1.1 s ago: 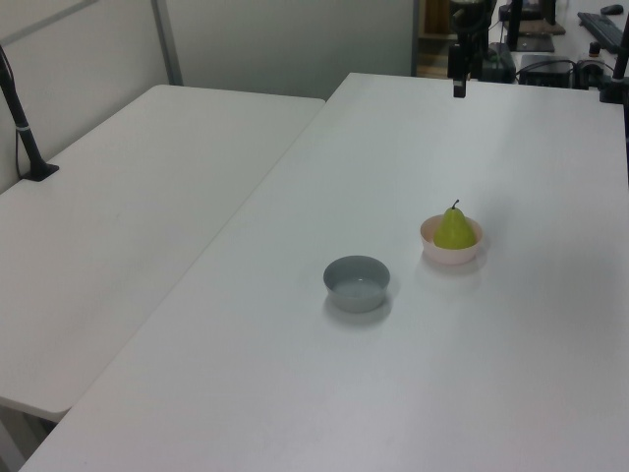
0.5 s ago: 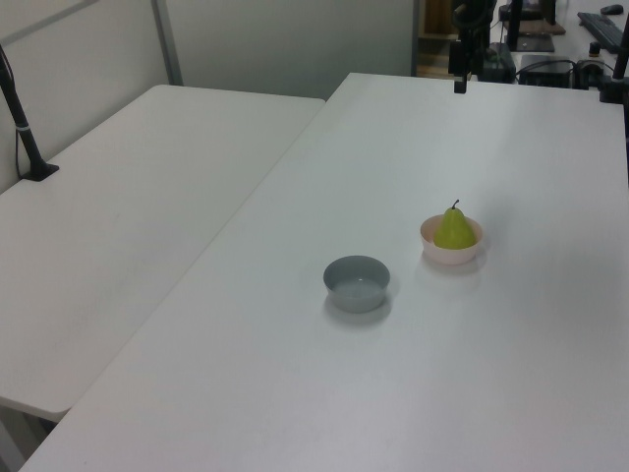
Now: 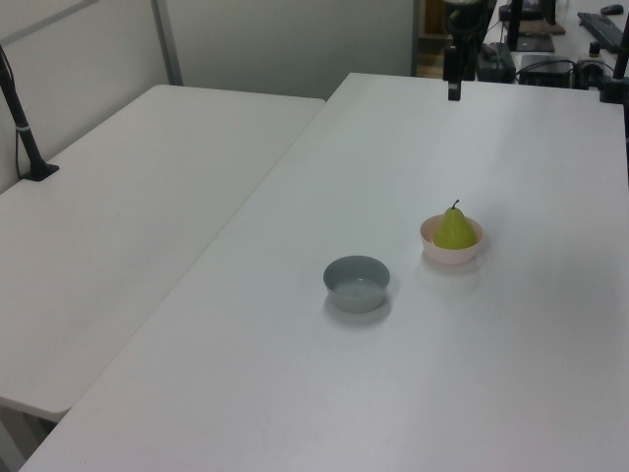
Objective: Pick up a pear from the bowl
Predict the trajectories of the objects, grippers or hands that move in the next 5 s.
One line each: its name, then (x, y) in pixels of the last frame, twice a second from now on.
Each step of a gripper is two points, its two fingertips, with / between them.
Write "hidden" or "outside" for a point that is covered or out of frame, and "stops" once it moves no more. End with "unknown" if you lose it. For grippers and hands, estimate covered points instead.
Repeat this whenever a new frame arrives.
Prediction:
green pear: (454, 233) (454, 233) (454, 233) (454, 233) (454, 233) (454, 233) (452, 227) (454, 199) (461, 152) (462, 138) (460, 150)
gripper: (471, 79)/(457, 97) (447, 108)/(442, 130) (457, 137)/(458, 160) (458, 185)/(462, 211) (456, 199)/(462, 226) (453, 217)/(461, 242) (453, 219)/(459, 242) (452, 187)/(459, 208) (462, 145)/(467, 165) (475, 105)/(475, 121) (464, 140)/(464, 157)

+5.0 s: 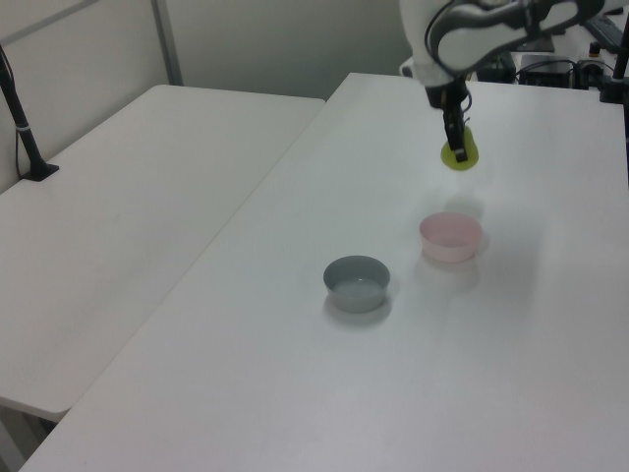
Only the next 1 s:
green pear: (460, 150) (453, 183) (447, 183)
gripper: (463, 141)/(464, 159) (458, 164)/(459, 184) (454, 152)/(455, 175)

